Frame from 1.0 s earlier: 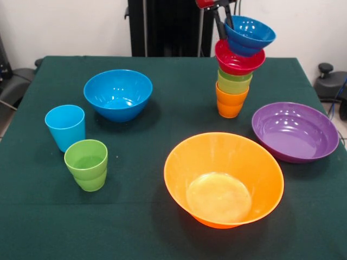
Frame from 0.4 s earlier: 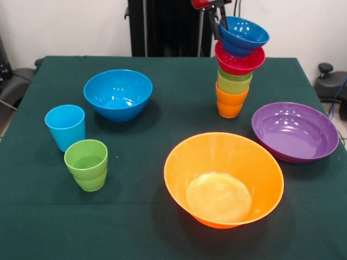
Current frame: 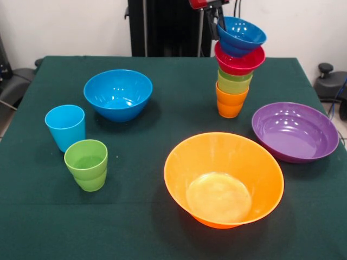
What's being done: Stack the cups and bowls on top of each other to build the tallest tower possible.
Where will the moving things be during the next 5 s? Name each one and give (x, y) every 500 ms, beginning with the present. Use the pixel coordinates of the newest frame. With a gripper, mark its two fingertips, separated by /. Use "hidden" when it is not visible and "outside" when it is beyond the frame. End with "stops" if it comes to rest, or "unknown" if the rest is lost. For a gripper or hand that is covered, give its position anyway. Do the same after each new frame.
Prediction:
small blue bowl: (241, 37) (243, 37) (241, 37) (243, 38) (248, 39) (246, 41) (243, 43) (246, 44) (248, 44) (245, 44) (237, 44)
gripper: (223, 37)/(223, 37) (224, 38)/(224, 38) (223, 37)/(223, 37) (227, 39)/(227, 39) (231, 41)/(231, 41) (227, 43)/(227, 43) (226, 45)/(226, 45) (228, 45)/(228, 45) (229, 45)/(229, 45) (225, 45)/(225, 45) (216, 46)/(216, 46)

